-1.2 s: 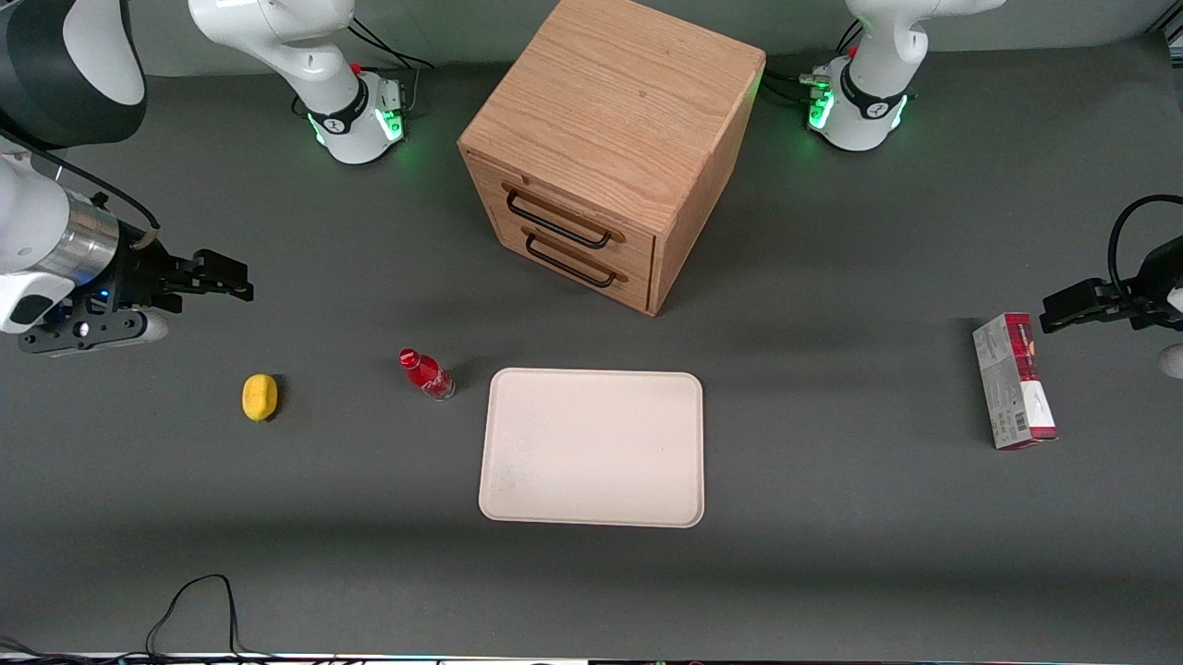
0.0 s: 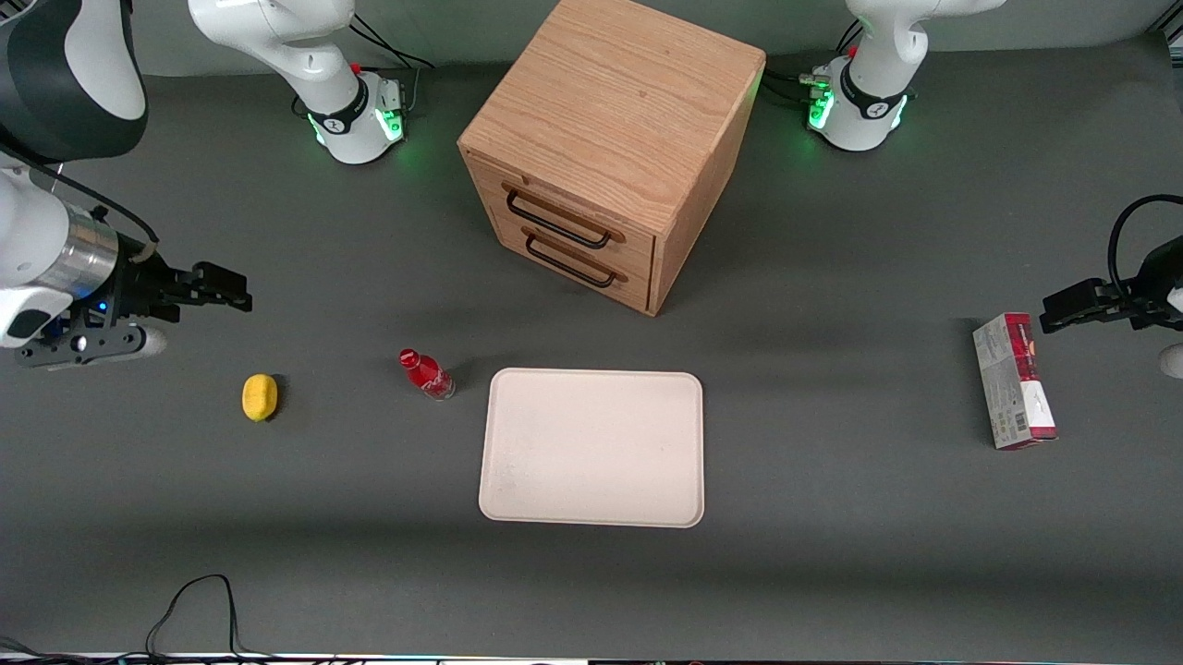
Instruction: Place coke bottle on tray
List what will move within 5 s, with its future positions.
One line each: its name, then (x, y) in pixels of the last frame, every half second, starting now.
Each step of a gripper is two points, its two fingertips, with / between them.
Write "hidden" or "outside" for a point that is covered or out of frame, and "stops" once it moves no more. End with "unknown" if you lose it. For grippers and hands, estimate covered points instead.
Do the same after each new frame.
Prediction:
red coke bottle: (427, 375) (427, 375) (427, 375) (427, 375) (427, 375) (427, 375) (427, 375) (425, 375) (406, 375) (378, 384) (373, 410)
gripper: (183, 316)/(249, 306) (265, 373)/(332, 371) (328, 369)/(395, 367) (340, 362)/(405, 360) (373, 364)/(429, 363) (395, 362)/(445, 360) (394, 362)/(443, 361) (404, 358)/(421, 358) (395, 362)/(413, 362) (329, 356)/(351, 356) (345, 405)/(367, 407)

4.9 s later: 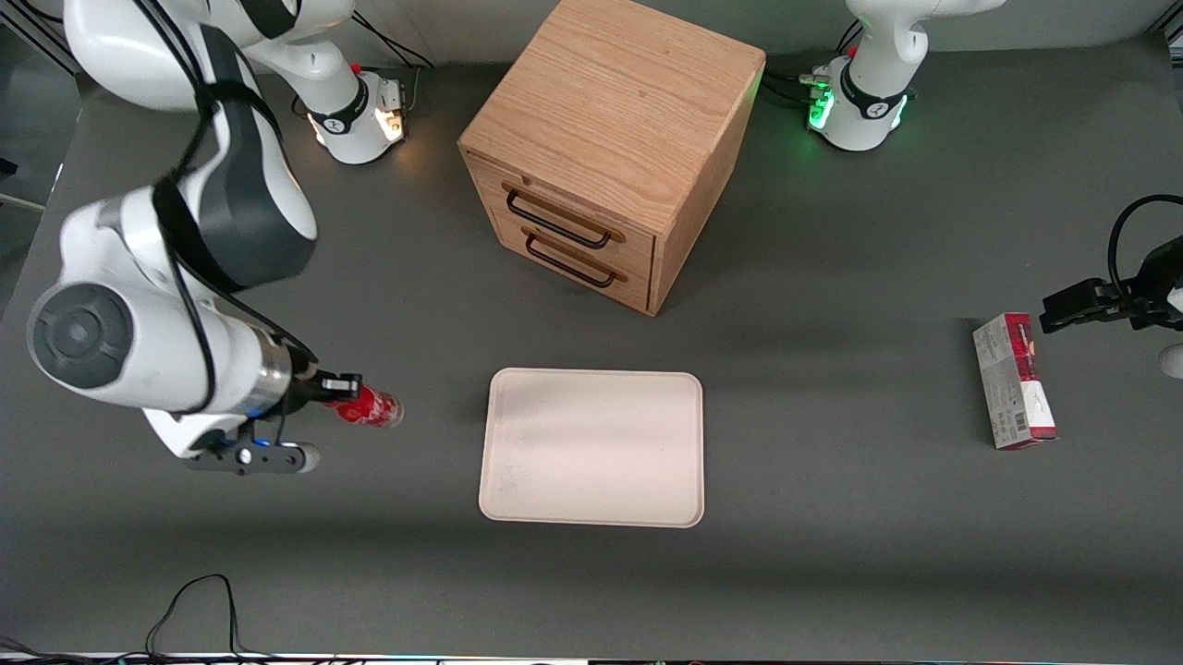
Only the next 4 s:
red coke bottle: (364, 405) (420, 437) (476, 469) (499, 482) stops
gripper: (334, 396)/(356, 397) (445, 453)/(464, 457) (473, 468)/(491, 471) (471, 468)/(496, 473) (447, 464)/(502, 474) (368, 428)/(428, 431) (247, 326)/(310, 321) (202, 287)/(264, 277) (209, 275)/(273, 263)

